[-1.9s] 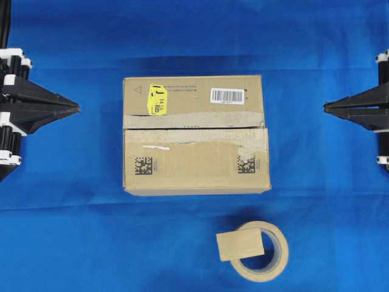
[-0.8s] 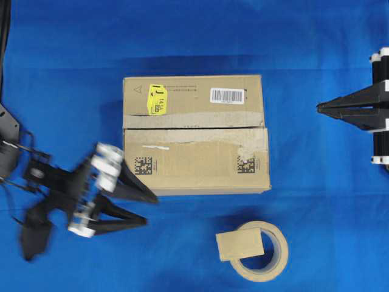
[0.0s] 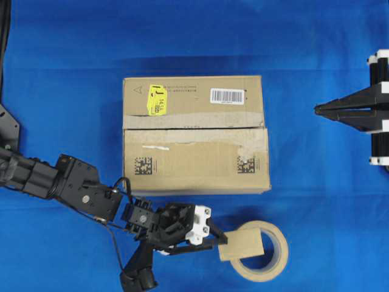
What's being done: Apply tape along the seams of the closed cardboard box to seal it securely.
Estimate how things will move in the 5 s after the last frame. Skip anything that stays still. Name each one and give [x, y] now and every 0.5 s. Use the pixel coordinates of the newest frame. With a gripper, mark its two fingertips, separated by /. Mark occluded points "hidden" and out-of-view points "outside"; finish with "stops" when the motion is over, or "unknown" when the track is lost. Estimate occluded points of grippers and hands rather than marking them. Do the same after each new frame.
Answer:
tan tape strip: [240, 245] [240, 244] [239, 243] [222, 237] [222, 172] [220, 146] [215, 132] [206, 131] [199, 126] stops
robot's left gripper: [228, 245]/[210, 251] [235, 246]/[219, 252] [222, 247]/[220, 247] [217, 242]/[216, 242] [214, 178]/[213, 178] [214, 133]/[213, 133] [203, 135]/[201, 136] [187, 132]/[186, 132] [181, 131]/[180, 131] stops
robot's right gripper: [329, 118]/[327, 102] [327, 119]/[326, 104] [327, 119]/[325, 104] [327, 119]/[325, 104] [327, 119]/[325, 104] [327, 117]/[325, 102] [326, 113]/[325, 98] [326, 112]/[325, 97] [315, 113]/[314, 98] [271, 115]/[270, 98] [227, 129]/[227, 90]

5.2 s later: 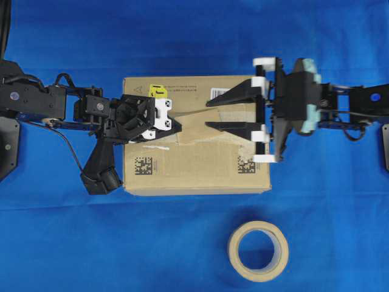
robot's left gripper: [181, 132]/[180, 132] [181, 132]/[179, 132] [180, 132]/[179, 133] [177, 131]/[175, 132] [191, 127]/[169, 131] [190, 127]/[169, 130] [186, 127]/[163, 130] [183, 112]/[162, 120] [178, 97]/[170, 128] [184, 124]/[183, 127] [190, 124]/[190, 126]
robot's right gripper: [217, 132]/[218, 95] [201, 141]/[203, 107] [202, 146]/[203, 114] [203, 145]/[205, 113] [203, 143]/[206, 112] [206, 141]/[209, 112] [206, 141]/[210, 112] [208, 140]/[212, 112] [220, 132]/[222, 99] [202, 106]/[203, 93] [195, 125]/[196, 114]

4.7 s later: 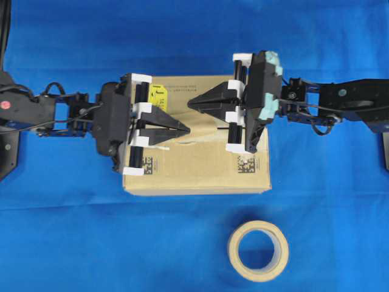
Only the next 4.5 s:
robot's left gripper: [189, 129]/[188, 131] [189, 125]/[189, 127] [173, 125]/[173, 127] [164, 124]/[164, 126] [192, 131]/[192, 133] [188, 139]/[188, 142] [172, 139]/[172, 141] [165, 138]/[165, 141] [154, 129]/[154, 131] [99, 119]/[99, 122]
robot's right gripper: [197, 110]/[198, 98] [195, 127]/[196, 115] [205, 130]/[207, 119] [221, 130]/[223, 119] [203, 123]/[204, 111] [190, 130]/[192, 118] [206, 137]/[208, 127] [223, 143]/[225, 133] [243, 136]/[243, 123] [296, 135]/[294, 122]

